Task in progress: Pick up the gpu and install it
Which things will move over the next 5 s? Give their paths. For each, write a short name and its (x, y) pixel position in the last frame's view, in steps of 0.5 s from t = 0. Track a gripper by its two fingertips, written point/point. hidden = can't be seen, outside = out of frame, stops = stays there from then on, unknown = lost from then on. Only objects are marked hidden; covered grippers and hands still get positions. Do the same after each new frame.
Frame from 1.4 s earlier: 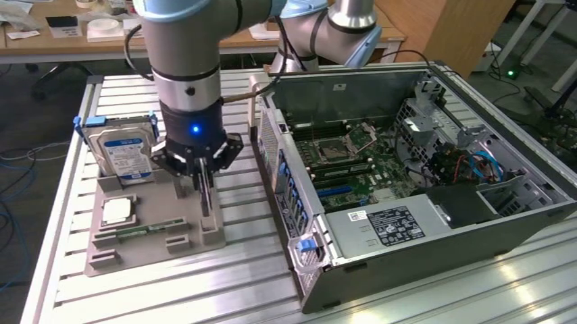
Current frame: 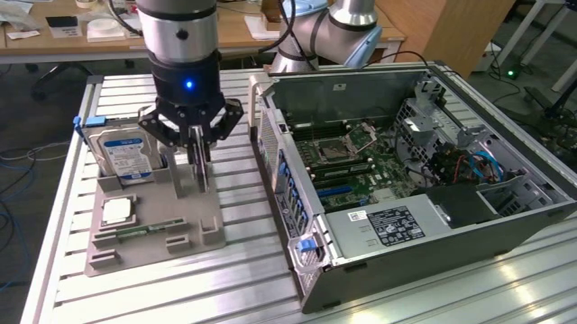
graphics card with black fan: (199, 161) (197, 148) (196, 135) (194, 122) (192, 109) (190, 95) (189, 88) (193, 87) (210, 87) (228, 86) (246, 84)
black two-finger gripper: (192, 162)/(206, 160) (190, 150)/(205, 148) (188, 138)/(203, 136) (185, 126)/(202, 124) (183, 114)/(200, 112) (181, 102)/(198, 100) (180, 96)/(197, 95) (184, 95)/(201, 93) (200, 94)/(216, 92) (218, 93)/(233, 91) (236, 92)/(250, 91)

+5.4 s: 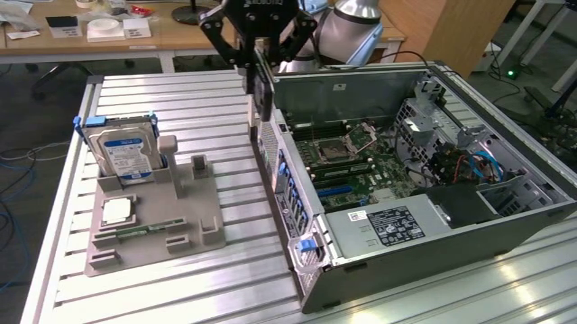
graphics card with black fan: (261, 83) (276, 82) (291, 81) (306, 80) (321, 79) (335, 78) (349, 77) (361, 77) (373, 76) (385, 76) (397, 76)
black two-finger gripper: (251, 92)/(264, 90) (265, 91)/(279, 89) (280, 91)/(293, 89) (294, 90)/(307, 88) (309, 89)/(322, 87) (323, 89)/(336, 87) (337, 88)/(349, 86) (349, 87)/(361, 86) (361, 87)/(373, 85) (374, 86)/(385, 84) (386, 86)/(397, 84)

